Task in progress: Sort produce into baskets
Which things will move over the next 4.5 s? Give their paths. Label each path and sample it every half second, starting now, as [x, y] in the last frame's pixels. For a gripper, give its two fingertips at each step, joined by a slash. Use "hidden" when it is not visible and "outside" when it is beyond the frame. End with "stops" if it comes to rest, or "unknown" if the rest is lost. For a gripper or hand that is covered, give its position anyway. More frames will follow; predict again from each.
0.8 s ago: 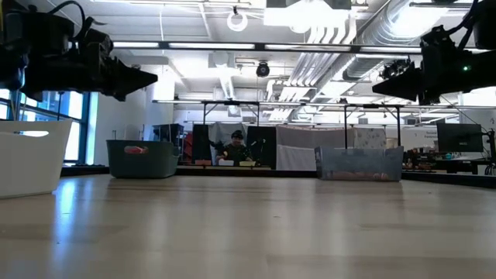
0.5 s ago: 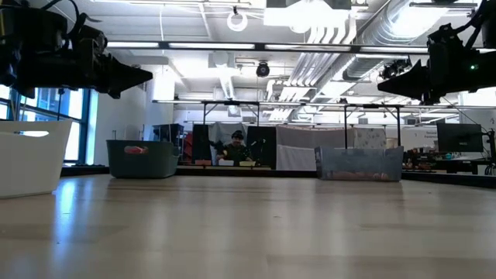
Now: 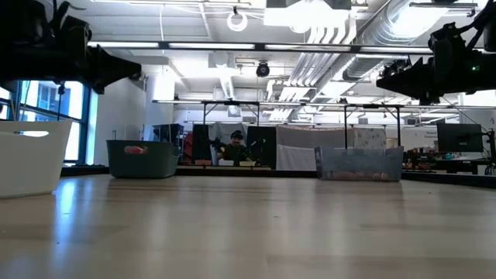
robot's left gripper: [142, 69]/[142, 69] [134, 60]/[134, 60] [135, 81]/[135, 81] stops

